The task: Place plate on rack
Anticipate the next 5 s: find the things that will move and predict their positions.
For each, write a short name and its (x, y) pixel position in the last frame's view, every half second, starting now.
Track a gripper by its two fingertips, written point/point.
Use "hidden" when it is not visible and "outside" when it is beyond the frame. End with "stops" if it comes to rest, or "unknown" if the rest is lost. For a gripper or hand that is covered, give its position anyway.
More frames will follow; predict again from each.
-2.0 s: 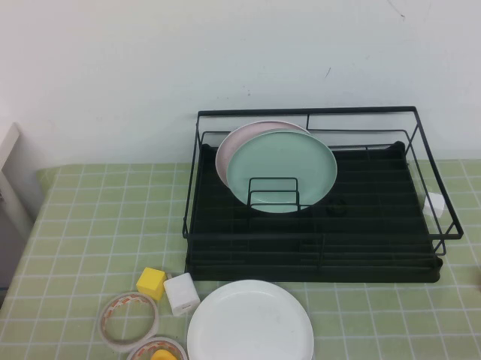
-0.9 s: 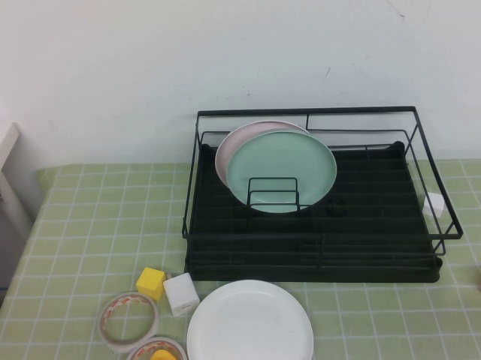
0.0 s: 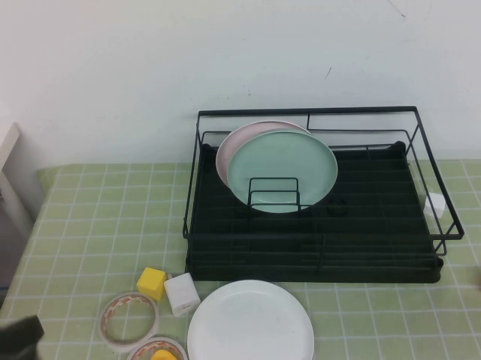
white plate: (250, 335) (250, 335) (250, 335) (250, 335) (251, 335) (254, 338) (264, 343) (266, 344) (266, 344) (274, 346) (304, 313)
robot's left gripper: (31, 324)/(31, 324) (102, 274)/(103, 274) (175, 310)/(202, 315) (186, 326)/(215, 331) (192, 338)/(212, 340) (206, 342)/(207, 342) (223, 268)/(223, 268) (214, 336)/(225, 339) (206, 336)/(231, 340) (224, 346)/(228, 346) (268, 341)/(268, 340)

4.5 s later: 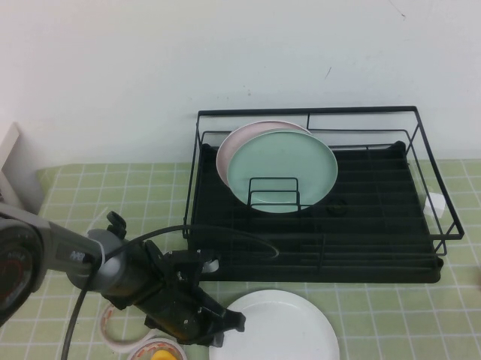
white plate: (274, 346) (304, 313) (334, 280) (331, 248) (326, 225) (324, 208) (321, 189) (302, 122) (289, 133) (265, 157) (266, 164)
robot's left gripper: (224, 346)/(228, 346) (268, 341)/(268, 340) (282, 286)/(283, 286) (269, 205)/(270, 205) (250, 195)/(251, 195) (249, 191)/(250, 192) (198, 161)/(237, 170) (126, 214)/(127, 214) (104, 317)/(105, 317) (108, 335)/(108, 335) (108, 335)/(108, 336)
robot's right gripper: outside outside outside (479, 282)/outside (395, 205)/(413, 195) (346, 217)/(351, 211) (345, 181)/(349, 174) (323, 97)/(324, 88) (306, 114)/(307, 107) (275, 144)/(277, 137) (279, 147)/(282, 140)

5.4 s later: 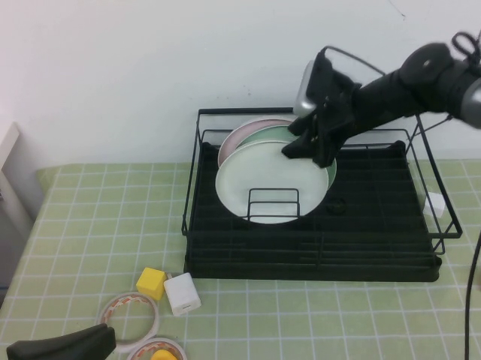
robot's left gripper: (108, 335)/(108, 336) (83, 351)/(83, 351) (31, 358)/(31, 358) outside outside outside outside outside outside outside outside
robot's right gripper: (285, 151)/(291, 131) (389, 40)/(390, 38) outside outside outside outside outside stops

